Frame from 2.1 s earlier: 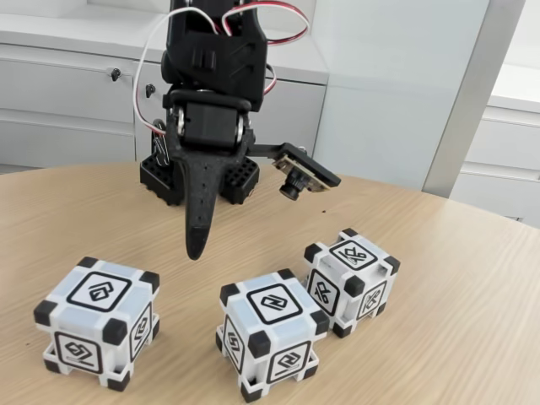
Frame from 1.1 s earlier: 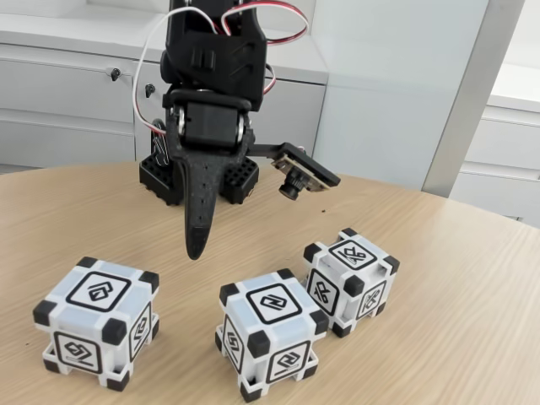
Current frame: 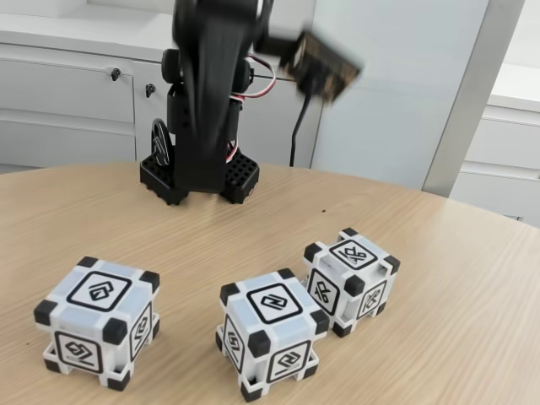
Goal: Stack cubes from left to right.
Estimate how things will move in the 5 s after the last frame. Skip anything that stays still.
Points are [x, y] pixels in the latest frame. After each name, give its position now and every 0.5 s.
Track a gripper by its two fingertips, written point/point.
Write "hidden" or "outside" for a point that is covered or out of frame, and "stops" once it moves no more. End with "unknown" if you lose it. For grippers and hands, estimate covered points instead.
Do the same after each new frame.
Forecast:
white cube with crossed symbol: [351, 282] [351, 282] [351, 282] [351, 282] [351, 282] [351, 282] [351, 282] [351, 281] [350, 280] [362, 268] [377, 230]
black robot gripper: [205, 160]/[206, 155] [294, 176]/[258, 165] [384, 191]/[309, 175] [409, 229]/[319, 195] [394, 274]/[302, 219] [386, 286]/[293, 228] [387, 313]/[301, 253] [382, 325]/[308, 269] [367, 318]/[310, 267] [382, 303]/[320, 256] [406, 255]/[330, 222]

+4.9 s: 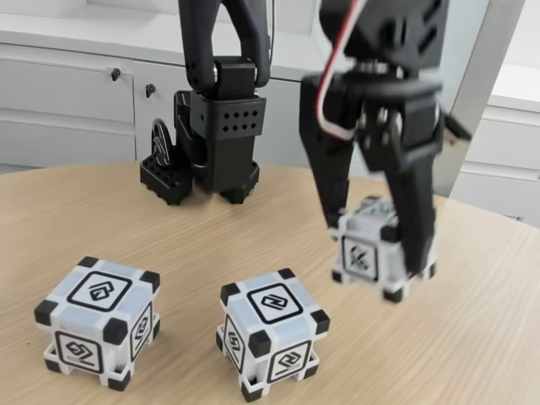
white cube with crossed symbol: [385, 246] [347, 166] [213, 169] [125, 202] [125, 218] [122, 218] [114, 227] [105, 235] [89, 235] [86, 249] [63, 261]
black robot gripper: [415, 274]/[338, 237] [369, 180]/[295, 162] [191, 181]/[205, 165] [84, 222]/[129, 187] [85, 242]/[129, 200] [80, 243]/[125, 200] [69, 253]/[119, 206] [57, 264]/[113, 213] [36, 264]/[103, 211] [34, 281]/[102, 220] [11, 276]/[100, 216]

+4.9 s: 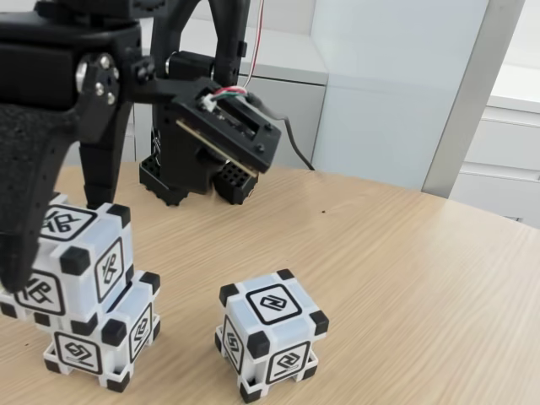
white cube with S-shaped symbol: [272, 332] [272, 332] [272, 332] [272, 332] [272, 332] [272, 328] [272, 305] [272, 282] [270, 214] [248, 122] [178, 103]
black robot gripper: [13, 291]/[100, 219] [0, 218]/[96, 201] [261, 177]/[203, 192] [407, 203]/[265, 204] [357, 339]/[256, 245] [327, 368]/[249, 259] [315, 337]/[252, 251] [303, 307]/[256, 244] [295, 223]/[256, 188] [266, 122]/[241, 112] [184, 102]/[192, 95]

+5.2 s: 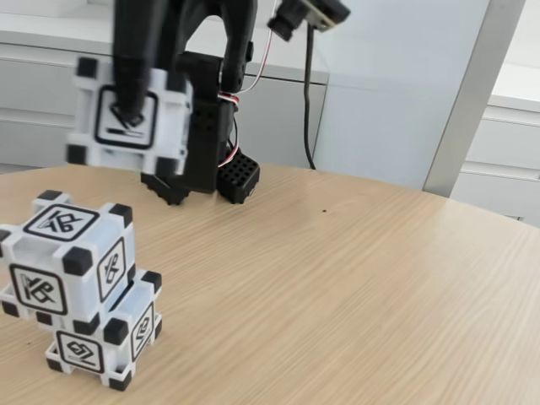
white cube with S-shaped symbol: [131, 117] [78, 72] [77, 90] [55, 118] [42, 137] [56, 142] [76, 146] [73, 146] [74, 156] [76, 170] [76, 189]
black robot gripper: [129, 119]/[159, 105] [58, 59]/[125, 65] [58, 89]/[125, 85] [24, 119]/[103, 108] [4, 137]/[90, 124] [26, 145]/[103, 130] [54, 151]/[121, 135] [51, 152]/[117, 135] [51, 164]/[116, 144] [52, 176]/[117, 154] [19, 173]/[118, 156]

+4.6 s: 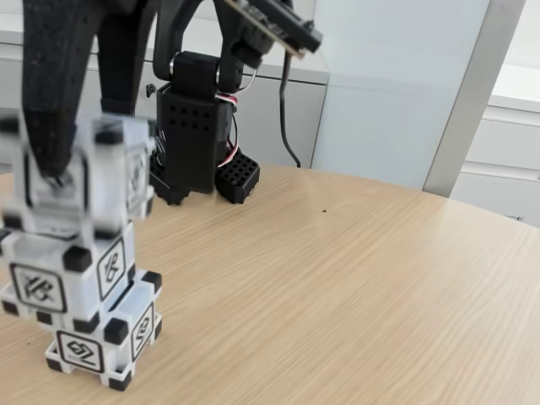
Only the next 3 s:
white cube with S-shaped symbol: [78, 175] [76, 191] stops
black robot gripper: [51, 176]/[117, 155] [13, 173]/[118, 156] [10, 100]/[116, 111] outside outside outside [286, 163]/[274, 165]

